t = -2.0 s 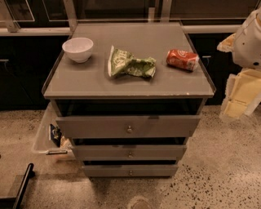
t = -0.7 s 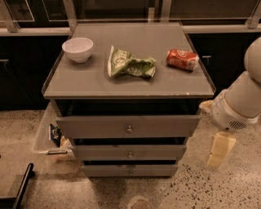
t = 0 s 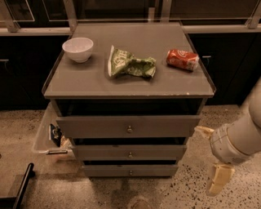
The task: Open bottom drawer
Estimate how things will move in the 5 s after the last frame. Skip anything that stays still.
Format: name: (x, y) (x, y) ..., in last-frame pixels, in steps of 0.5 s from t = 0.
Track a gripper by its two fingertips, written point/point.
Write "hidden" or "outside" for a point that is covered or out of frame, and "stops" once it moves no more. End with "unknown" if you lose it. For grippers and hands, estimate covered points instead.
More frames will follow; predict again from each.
robot gripper with yellow fingers: (195, 128)/(211, 194) (192, 129)/(208, 192) (190, 130)/(204, 189) (186, 132)/(200, 188) (181, 135)/(195, 188) (177, 138)/(190, 188) (167, 146)/(182, 193) (161, 155)/(176, 198) (159, 159)/(173, 200) (159, 160)/(171, 200) (160, 160)/(169, 199)

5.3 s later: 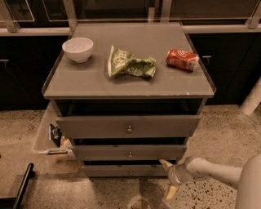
robot gripper with yellow fingers: (160, 160)/(168, 199) (157, 160)/(164, 198) (154, 161)/(160, 198) (153, 161)/(158, 197) (153, 161)/(157, 194) (154, 161)/(157, 191) (154, 161)/(157, 191) (154, 161)/(156, 188) (151, 161)/(153, 182) (151, 163)/(153, 181) (152, 165)/(153, 179)

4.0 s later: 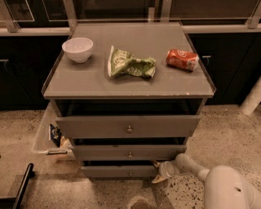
gray drawer with brass knob: (130, 170) (130, 171) (130, 172) (130, 172) (130, 173) (130, 174) (130, 176) stops
robot gripper with yellow fingers: (151, 161)/(153, 182) (151, 163)/(153, 181) (152, 165)/(153, 179) (152, 166)/(154, 180) (154, 165)/(158, 189) (155, 167)/(159, 192) (157, 174)/(157, 187) (157, 174)/(157, 187) (157, 174)/(157, 187) (157, 173)/(158, 190) (157, 169)/(163, 199)

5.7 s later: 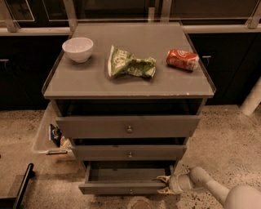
gray drawer with brass knob: (130, 178) (130, 178) (130, 179) (130, 179) (130, 179) (130, 182) (130, 185) stops
robot gripper with yellow fingers: (157, 178)/(158, 191) (157, 178)/(158, 190) (157, 179)/(158, 191) (157, 179)/(158, 192) (157, 180)/(158, 193) (155, 185)/(157, 201) (155, 190)/(156, 202) (155, 190)/(157, 206) (155, 190)/(158, 207) (156, 186)/(167, 207) (158, 179)/(170, 207)

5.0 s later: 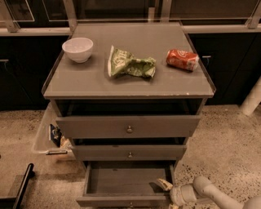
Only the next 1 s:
robot gripper with yellow fingers: (158, 179)/(170, 207) (161, 175)/(176, 207) (166, 170)/(183, 207)

